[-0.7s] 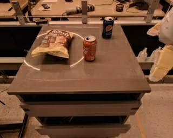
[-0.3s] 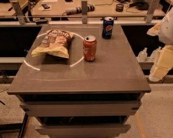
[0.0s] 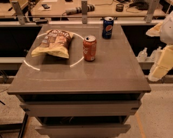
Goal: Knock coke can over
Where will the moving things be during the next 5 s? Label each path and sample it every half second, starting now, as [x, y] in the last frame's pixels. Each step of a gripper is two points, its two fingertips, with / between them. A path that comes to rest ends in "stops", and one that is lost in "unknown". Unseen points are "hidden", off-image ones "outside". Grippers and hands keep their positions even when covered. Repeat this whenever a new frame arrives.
robot gripper: [151, 78]/[147, 33] [156, 82]/[151, 41] [159, 87]/[152, 47] [160, 88]/[151, 49] [159, 87]/[152, 49] [147, 79]/[145, 43] [132, 67]/[137, 37] [117, 58]/[128, 32] [105, 54]/[116, 29] [99, 55]/[108, 30] [95, 57]/[102, 33]

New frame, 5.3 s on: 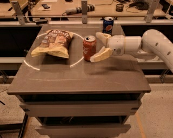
red coke can: [90, 49] [90, 49] [90, 49] [91, 48] [95, 44] [99, 41] [103, 40] [107, 40] [108, 42] [109, 46] [110, 49]
robot gripper: [91, 59]/[97, 34] [90, 60]/[96, 35] [87, 57]/[94, 38] [87, 53]/[93, 40] [91, 49]/[97, 37] [95, 46]/[101, 34] [99, 46]/[104, 33] [104, 46]/[106, 33] [105, 48]/[106, 35] [108, 52]/[107, 40] [109, 56]/[108, 43]

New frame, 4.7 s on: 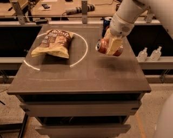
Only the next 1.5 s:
red coke can: [109, 47] [110, 50] [111, 52] [111, 54]
robot gripper: [109, 54]/[107, 41] [110, 56]/[108, 44] [110, 59]/[108, 46] [111, 61]/[109, 48]

